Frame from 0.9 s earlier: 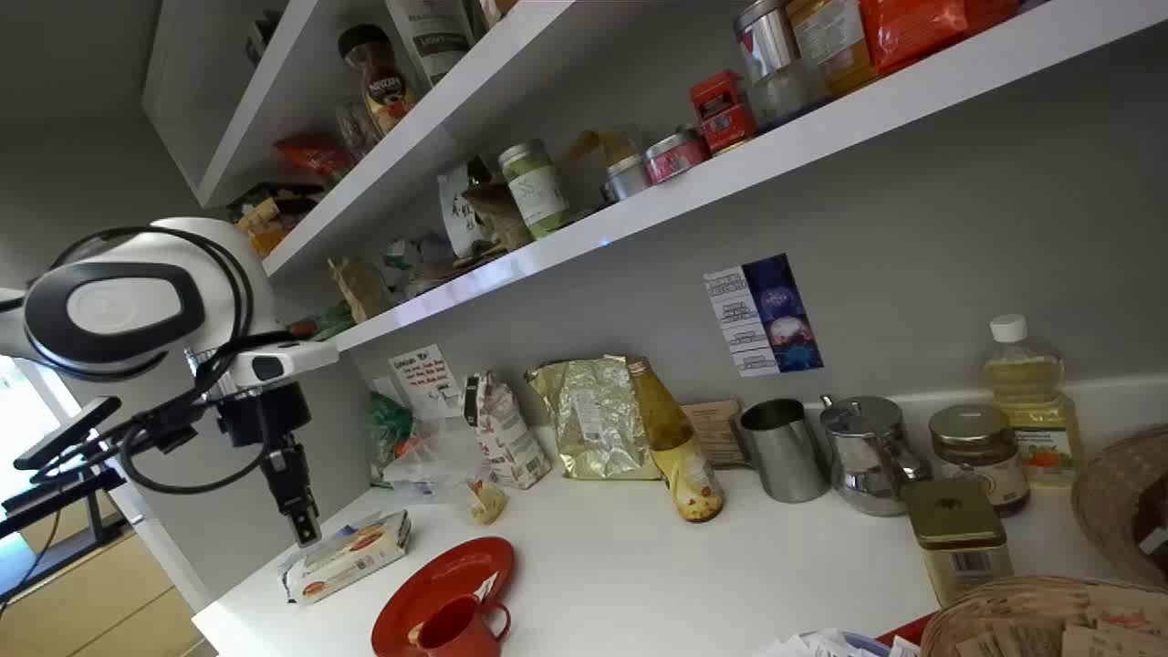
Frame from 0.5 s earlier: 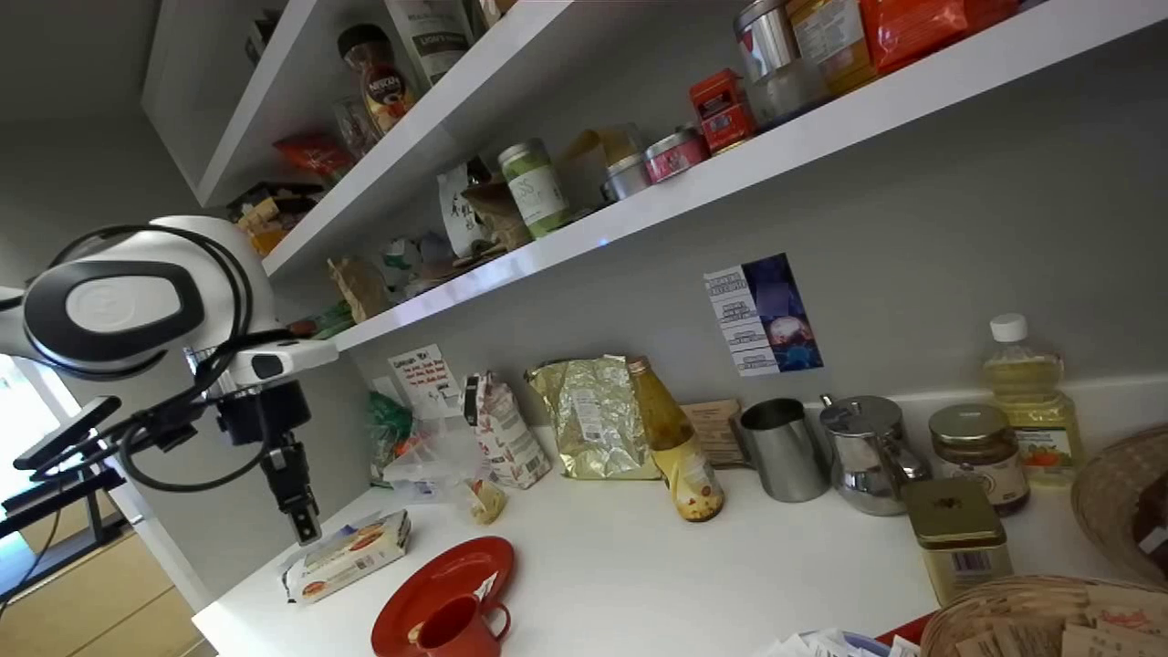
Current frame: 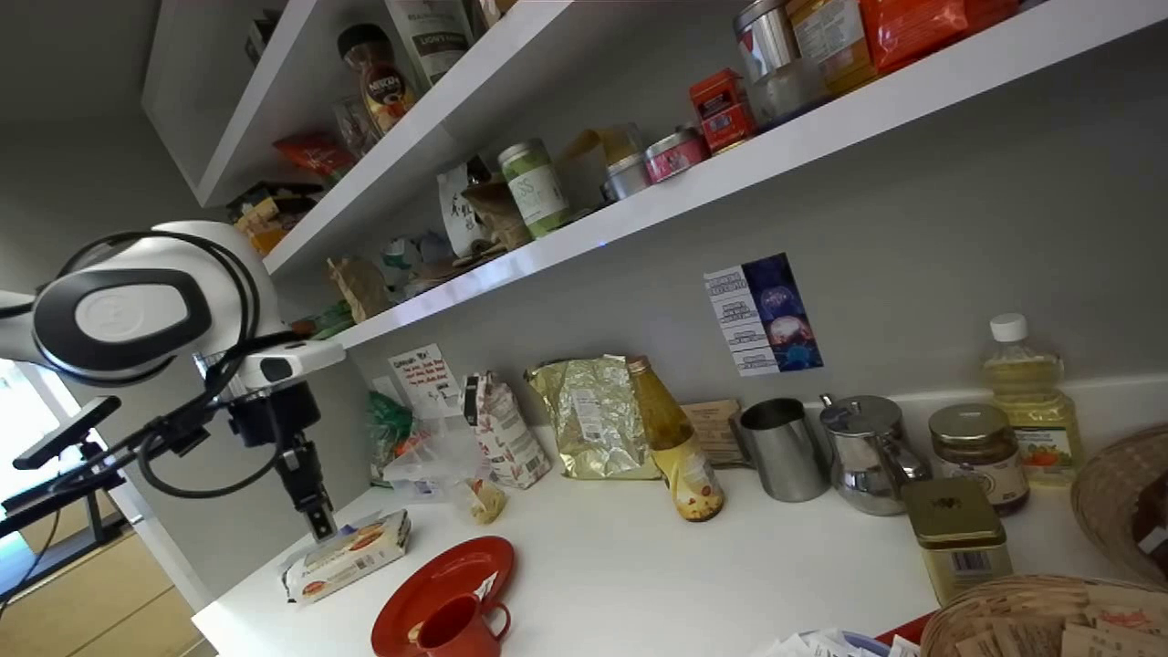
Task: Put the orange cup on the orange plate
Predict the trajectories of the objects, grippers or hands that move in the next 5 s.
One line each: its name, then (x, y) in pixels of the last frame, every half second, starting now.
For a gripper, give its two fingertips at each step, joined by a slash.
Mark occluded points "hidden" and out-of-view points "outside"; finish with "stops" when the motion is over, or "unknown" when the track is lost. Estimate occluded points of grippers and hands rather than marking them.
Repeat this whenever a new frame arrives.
orange-red cup with handle: (464, 637) (464, 637) (464, 637) (464, 637) (464, 637) (464, 637) (464, 637) (464, 637) (458, 637) (458, 624) (444, 585)
gripper: (330, 541)/(327, 518) (388, 571)/(382, 542) (417, 629)/(410, 592) (429, 626)/(423, 589) (433, 647)/(428, 608) (438, 652)/(433, 612) outside/(440, 618) outside/(447, 652) outside outside (452, 604)/(452, 602)

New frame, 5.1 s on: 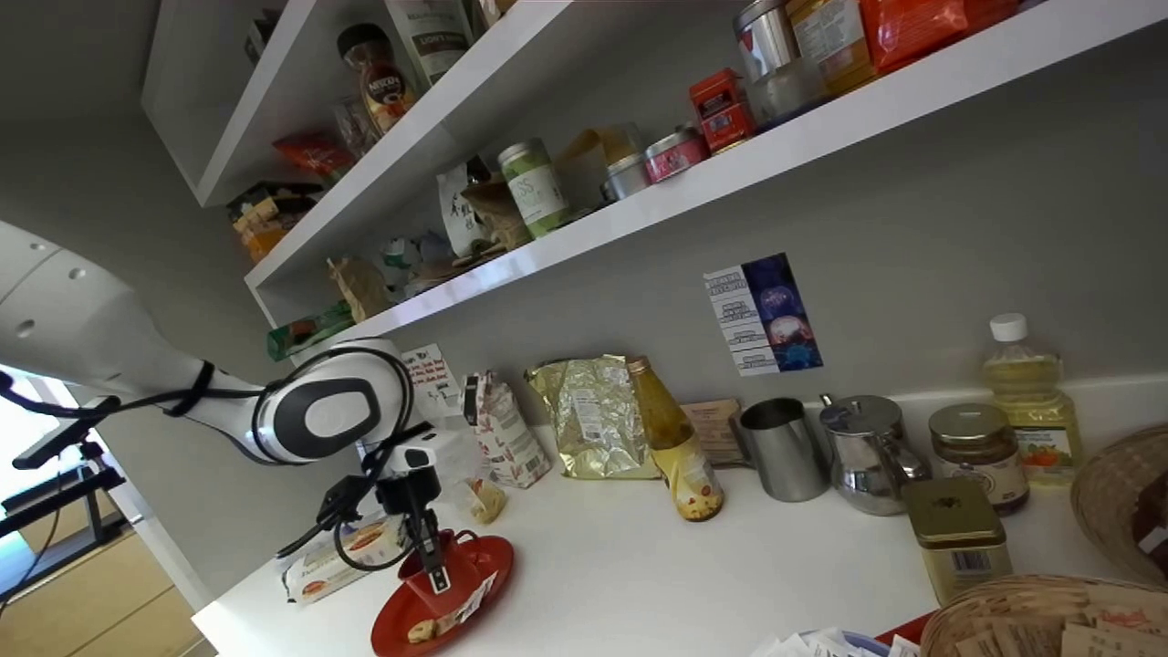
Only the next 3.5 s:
orange-red cup with handle: (438, 571) (426, 545) (438, 531) (439, 543) (439, 554) (440, 563) stops
gripper: (446, 594)/(445, 592) (431, 558)/(430, 557) (444, 543)/(443, 542) (454, 560)/(453, 559) (452, 575)/(450, 574) (446, 578)/(444, 576) (447, 581)/(440, 575) (448, 579)/(435, 569)

